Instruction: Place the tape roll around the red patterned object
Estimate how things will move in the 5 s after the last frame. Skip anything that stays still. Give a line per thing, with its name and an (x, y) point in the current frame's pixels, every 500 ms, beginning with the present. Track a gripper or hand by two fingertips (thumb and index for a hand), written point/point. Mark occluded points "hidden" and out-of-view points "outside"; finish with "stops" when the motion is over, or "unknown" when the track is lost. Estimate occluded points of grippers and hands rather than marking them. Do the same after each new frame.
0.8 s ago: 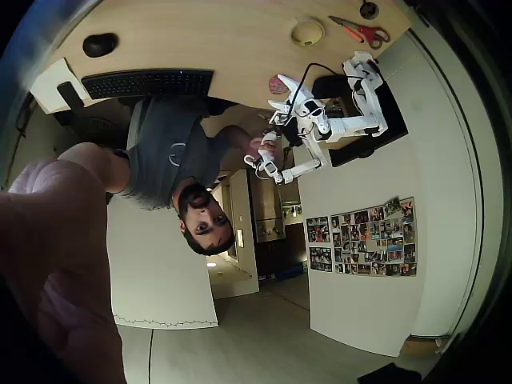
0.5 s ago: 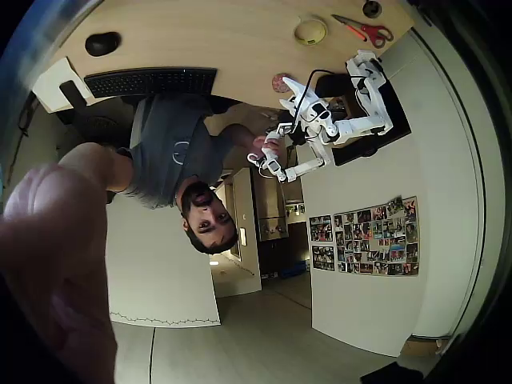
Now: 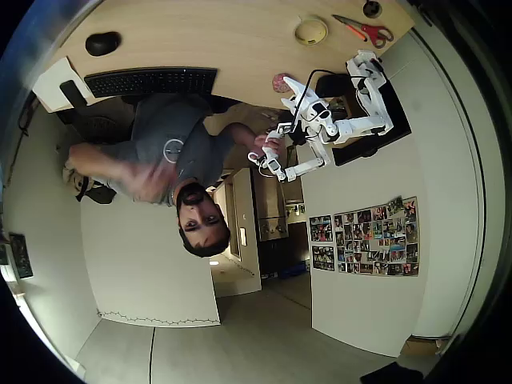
masking tape roll: (312, 31) (312, 31) (312, 31) (312, 31) (312, 31) (312, 31) (312, 31) (312, 32) (313, 34) (314, 40) (298, 77)
white robot gripper: (284, 78)/(282, 99) (283, 78)/(282, 99) (284, 77)/(282, 100) (296, 72)/(289, 96) (307, 56)/(298, 81) (310, 44)/(302, 68) (313, 40)/(304, 59) (314, 37)/(305, 52) (311, 42)/(303, 50) (308, 51)/(303, 54) (298, 87)/(295, 91)
hand on the left: (166, 163)/(176, 172) (174, 116)/(181, 126) (173, 99)/(179, 109) stops
hand on the right: (253, 155)/(265, 146) (251, 154)/(263, 145) (252, 155)/(265, 146) (258, 148)/(272, 142) (261, 134)/(276, 128) (261, 125)/(276, 120) (262, 121)/(277, 118) (263, 120)/(277, 118) (266, 128)/(277, 124) (268, 138)/(276, 132) (270, 154)/(277, 146)

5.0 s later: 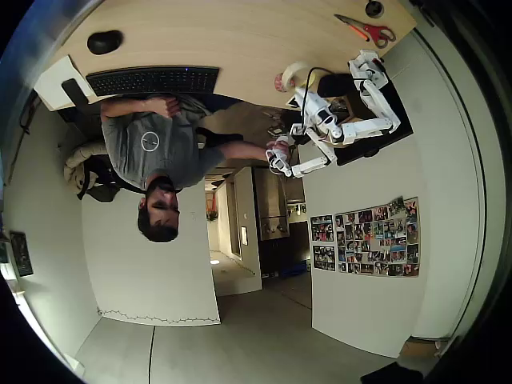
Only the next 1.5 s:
masking tape roll: (298, 77) (286, 86) stops
white robot gripper: (298, 87)/(295, 91) (288, 97)/(286, 101) (286, 97)/(285, 102) (289, 91)/(287, 104)
hand on the left: (174, 98)/(181, 109) (176, 98)/(182, 109) (175, 98)/(182, 110) (177, 96)/(190, 101)
hand on the right: (270, 154)/(277, 146) (265, 152)/(270, 145) (263, 153)/(270, 145) (259, 154)/(271, 145)

